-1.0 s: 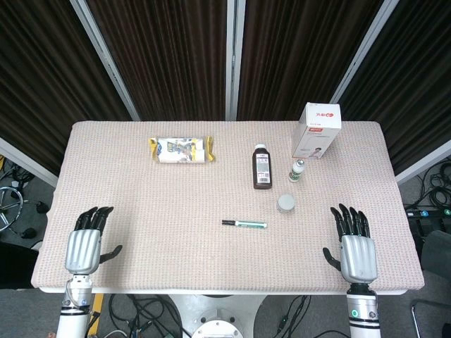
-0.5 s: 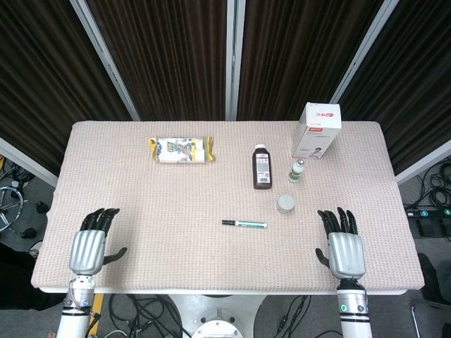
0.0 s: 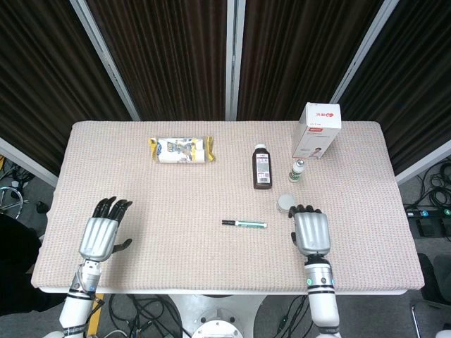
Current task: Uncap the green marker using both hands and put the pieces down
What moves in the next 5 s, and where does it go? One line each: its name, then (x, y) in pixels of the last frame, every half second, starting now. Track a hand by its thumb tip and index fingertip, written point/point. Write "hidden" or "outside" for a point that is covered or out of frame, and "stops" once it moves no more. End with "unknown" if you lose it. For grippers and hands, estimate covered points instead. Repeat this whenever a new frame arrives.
green and white marker: (247, 224) (247, 224) (247, 224) (247, 224) (247, 223) (247, 224) (248, 222) (243, 212) (230, 198) (217, 192) (208, 191)
black marker cap: (228, 223) (228, 223) (228, 223) (228, 222) (228, 222) (228, 221) (229, 221) (224, 212) (211, 199) (198, 193) (189, 193)
left robot hand: (131, 240)/(132, 202) (131, 241)/(132, 204) (134, 245)/(134, 208) (135, 247)/(137, 211) (135, 248)/(137, 211) (135, 249)/(138, 212) (136, 249)/(138, 212) (142, 239)/(144, 204) (160, 221)/(162, 191) (184, 208)/(184, 183) (187, 200)/(185, 184)
right robot hand: (292, 234)/(290, 215) (270, 225)/(265, 214) (260, 228)/(256, 216) (260, 228)/(257, 217) (255, 227)/(252, 219) (254, 227)/(250, 219) (254, 226)/(251, 218) (249, 216)/(245, 207) (235, 202)/(232, 193) (222, 196)/(219, 187) (214, 195)/(210, 186)

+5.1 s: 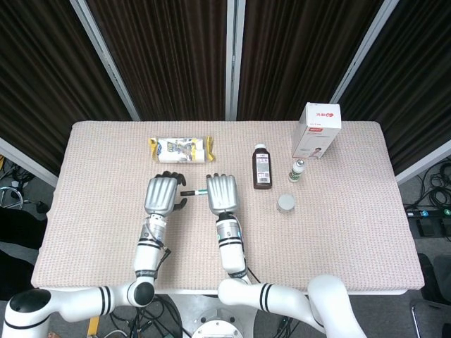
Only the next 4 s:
green and white marker: (206, 192) (207, 192) (207, 192) (204, 192) (209, 190) (225, 199) (233, 212) stops
black marker cap: (187, 193) (188, 193) (188, 193) (185, 193) (180, 193) (163, 202) (167, 212) stops
left robot hand: (186, 199)/(185, 184) (183, 200)/(181, 188) (185, 197)/(184, 187) (187, 196)/(185, 190) (184, 196)/(180, 191) (167, 204)/(163, 200) (168, 214)/(163, 206) (156, 217)/(150, 190) (135, 238)/(127, 204)
right robot hand: (213, 195)/(209, 187) (214, 195)/(209, 186) (214, 195)/(209, 186) (210, 195)/(206, 186) (216, 194)/(211, 185) (233, 202)/(229, 193) (239, 216)/(235, 204) (251, 224)/(247, 196) (290, 239)/(284, 201)

